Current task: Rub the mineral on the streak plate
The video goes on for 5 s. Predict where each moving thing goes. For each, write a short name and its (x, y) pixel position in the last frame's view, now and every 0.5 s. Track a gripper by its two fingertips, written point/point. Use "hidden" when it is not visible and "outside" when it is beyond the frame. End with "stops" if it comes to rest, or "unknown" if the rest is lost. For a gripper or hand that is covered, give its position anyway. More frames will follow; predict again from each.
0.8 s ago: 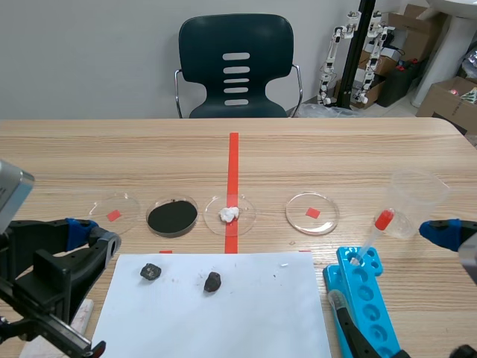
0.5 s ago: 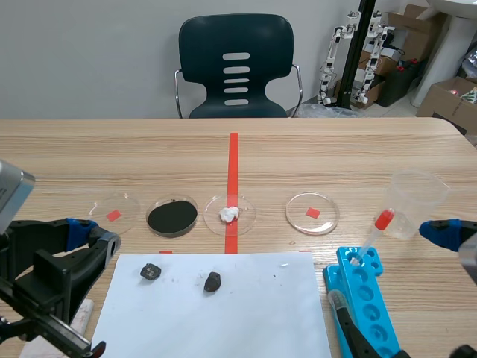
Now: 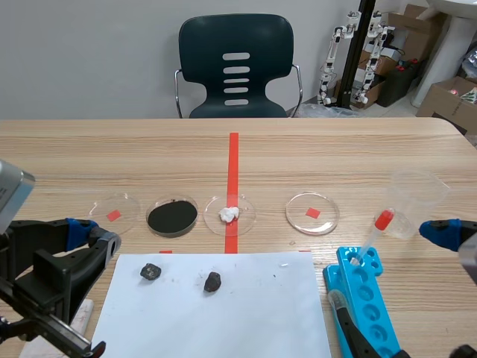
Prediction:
dark gray mineral piece: (101, 236) (99, 255) hidden hidden hidden hidden hidden hidden hidden hidden hidden
robot's left gripper: (103, 230)/(114, 236) (102, 248)/(112, 253) (91, 267)/(101, 269) (69, 290)/(79, 289) (51, 302)/(61, 301) (53, 305)/(63, 304) (82, 302)/(92, 300) (67, 303)/(77, 301) (48, 306)/(59, 305) (76, 303)/(86, 301) (58, 304)/(68, 303)

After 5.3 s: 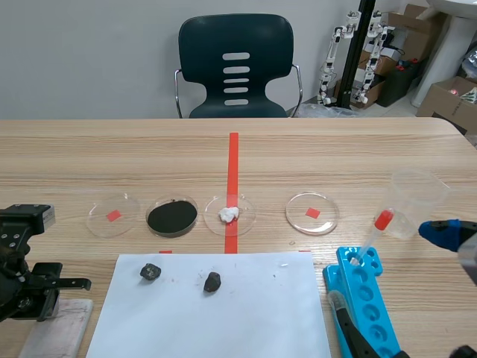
dark gray mineral piece: hidden hidden hidden hidden hidden hidden (119, 204) (120, 223) stops
robot's left gripper: (41, 306)/(52, 306) (60, 307)/(70, 305) (74, 304)/(84, 303) (47, 307)/(57, 306) (41, 293)/(52, 293) (92, 183)/(102, 185) (123, 199)/(133, 204) (124, 218)/(134, 226) stops

